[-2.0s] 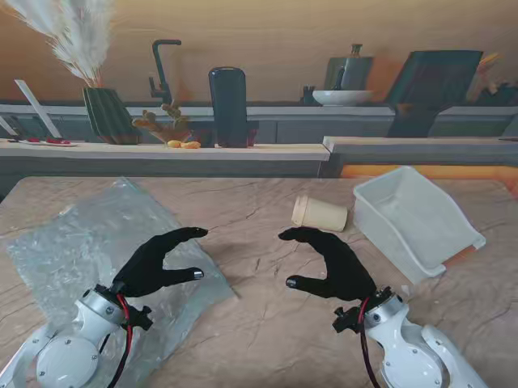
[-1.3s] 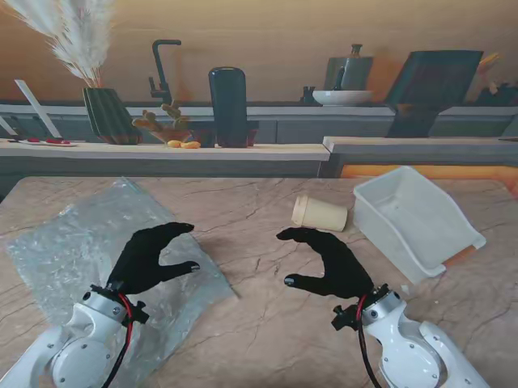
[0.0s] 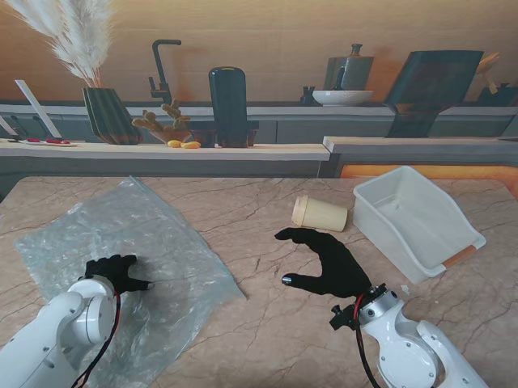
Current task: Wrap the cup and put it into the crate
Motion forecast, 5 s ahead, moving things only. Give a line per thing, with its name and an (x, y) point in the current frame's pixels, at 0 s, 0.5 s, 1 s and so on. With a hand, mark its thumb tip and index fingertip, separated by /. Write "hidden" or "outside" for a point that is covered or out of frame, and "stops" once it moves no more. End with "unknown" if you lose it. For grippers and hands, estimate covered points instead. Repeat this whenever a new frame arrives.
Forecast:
translucent blue bubble wrap: (127, 276) (166, 275) (207, 275) (222, 276) (224, 273) (222, 267) stops
left hand: (152, 285)/(136, 259) (180, 287)/(174, 256) (209, 288)/(215, 254) (225, 287)/(235, 258) (231, 275)/(236, 248) (236, 263)/(237, 239) (233, 252)/(232, 224) (218, 236)/(213, 206) (210, 233)/(204, 203) stops
right hand: (282, 280)/(275, 236) (283, 278)/(277, 234) (285, 276)/(278, 233) (285, 276)/(279, 233) (286, 276)/(280, 233) (286, 276)/(279, 233) (284, 271)/(277, 229) (285, 249)/(277, 213) (291, 230)/(282, 197) (294, 227)/(287, 194) (300, 228)/(291, 196)

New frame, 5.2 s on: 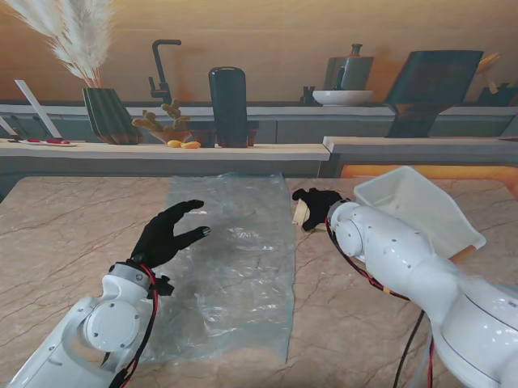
beige lidded cup: (320, 217) (313, 215) (305, 213) (257, 247) (241, 278) (228, 307) (229, 311) stops
left hand: (210, 230)/(203, 203) (211, 236)/(205, 206) (212, 242)/(207, 209) (194, 256)/(192, 220) (186, 265)/(185, 229) (179, 274)/(179, 238) (179, 278)/(179, 242) (178, 296)/(183, 255) (180, 315)/(190, 269) (184, 335)/(201, 282) (182, 359)/(204, 302)
right hand: (303, 229)/(292, 198) (294, 226)/(287, 195) (283, 224)/(281, 192) (237, 262)/(229, 227) (222, 299)/(209, 266) (211, 333)/(193, 302) (209, 333)/(190, 305) (205, 325)/(188, 298) (206, 315)/(191, 288) (209, 308)/(197, 279) (213, 305)/(201, 275)

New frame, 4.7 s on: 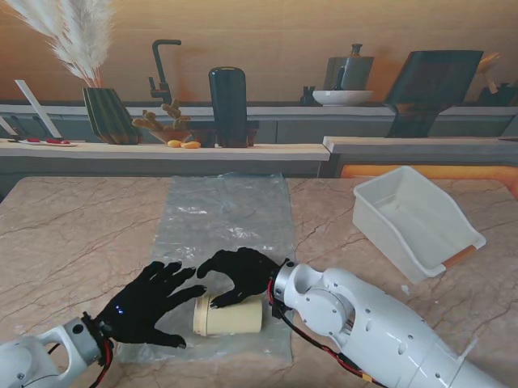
beige lidded cup: (227, 314) (227, 314) (227, 314) (227, 314) (228, 314) (228, 309) (228, 305) (228, 301) (229, 300) (229, 296) (228, 292)
translucent blue bubble wrap: (220, 267) (220, 267) (220, 267) (220, 267) (220, 267) (220, 267) (220, 267) (220, 266) (221, 259) (222, 250) (222, 245)
left hand: (185, 346)/(206, 289) (179, 369)/(203, 311) (178, 377)/(198, 317) (184, 375)/(204, 317) (193, 363)/(210, 309) (202, 350)/(216, 303) (211, 336)/(223, 296) (218, 323)/(228, 290) (214, 304)/(231, 286) (214, 297)/(232, 282) (209, 290)/(222, 274)
right hand: (210, 306)/(199, 276) (215, 304)/(203, 274) (215, 303)/(204, 273) (220, 307)/(208, 277) (236, 327)/(220, 295) (245, 341)/(227, 310) (254, 355)/(234, 324) (260, 359)/(240, 331) (251, 321)/(240, 309) (247, 292)/(242, 281) (244, 274)/(241, 264)

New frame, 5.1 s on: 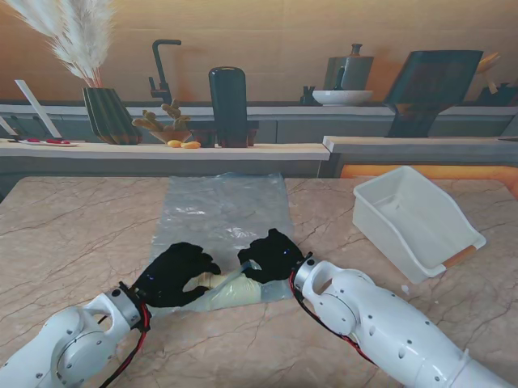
beige lidded cup: (227, 291) (227, 288) (227, 286) (230, 286) (234, 287) (243, 291) (245, 295) (247, 292) (250, 281) (252, 275) (254, 272)
translucent blue bubble wrap: (222, 244) (227, 247) (234, 250) (238, 252) (240, 254) (241, 259) (235, 262) (233, 259) (234, 253) (237, 255) (239, 254)
left hand: (208, 289)/(220, 272) (211, 300)/(223, 282) (207, 301)/(227, 272) (207, 297)/(233, 262) (213, 294)/(241, 263) (224, 303)/(246, 271) (234, 298)/(246, 274) (240, 282)/(242, 259) (238, 261)/(239, 236) (229, 281)/(239, 246) (229, 282)/(244, 246)
right hand: (244, 272)/(240, 261) (249, 272)/(245, 263) (251, 274)/(247, 265) (253, 275)/(249, 266) (257, 275)/(253, 265) (256, 263)/(253, 240) (250, 296)/(242, 256) (250, 311)/(235, 267) (251, 298)/(241, 258) (251, 293)/(249, 255) (252, 284)/(256, 254)

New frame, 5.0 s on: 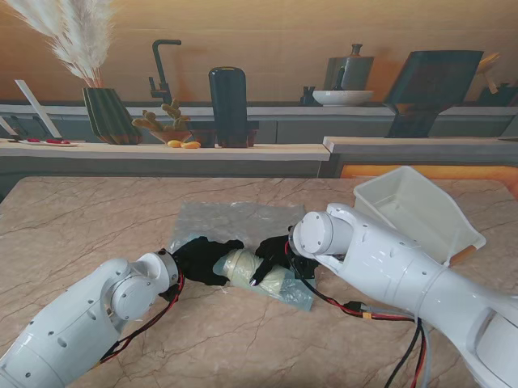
translucent blue bubble wrap: (239, 254) (234, 258) (230, 262) (227, 260) (229, 257) (232, 257) (236, 257) (236, 260) stops
left hand: (229, 282)/(244, 246) (229, 282)/(240, 252) (229, 282)/(235, 258) (229, 277)/(234, 251) (234, 288)/(245, 254) (239, 291)/(252, 256) (245, 284)/(255, 252) (250, 278)/(256, 250) (252, 275)/(251, 253) (252, 265)/(246, 247) (244, 274)/(249, 246)
right hand: (252, 284)/(256, 254) (257, 287)/(252, 255) (263, 291)/(249, 256) (261, 288)/(245, 252) (258, 284)/(248, 250) (260, 280)/(252, 247) (263, 274)/(255, 241) (265, 275)/(254, 239) (268, 289)/(255, 250) (262, 287)/(248, 250) (264, 284)/(251, 248)

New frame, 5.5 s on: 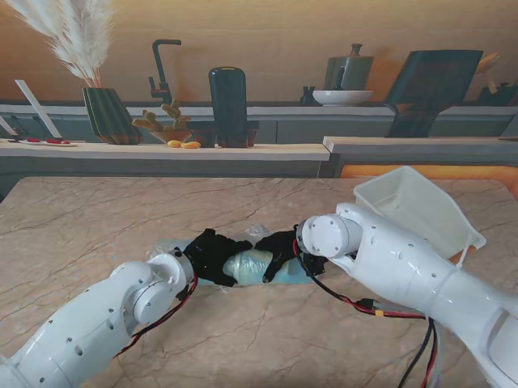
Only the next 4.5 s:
beige lidded cup: (256, 267) (258, 265) (257, 263) (255, 264) (254, 266) (252, 267) (270, 258) (317, 211) (387, 180) (433, 183)
translucent blue bubble wrap: (235, 260) (229, 268) (225, 268) (222, 269) (218, 272) (215, 274) (232, 269) (284, 221) (355, 181) (405, 173)
left hand: (236, 284)/(253, 246) (239, 283)/(249, 248) (240, 275)/(242, 246) (236, 264)/(236, 237) (232, 252)/(230, 226) (228, 240)/(225, 216) (217, 239)/(210, 208) (207, 246)/(197, 210) (206, 250)/(197, 213) (209, 252)/(201, 215)
right hand: (265, 281)/(254, 247) (262, 280)/(253, 246) (253, 291)/(240, 247) (249, 294)/(236, 248) (247, 293)/(233, 248) (244, 293)/(231, 248) (263, 288)/(253, 241) (304, 240)/(296, 189) (365, 207)/(373, 154) (405, 204)/(430, 157)

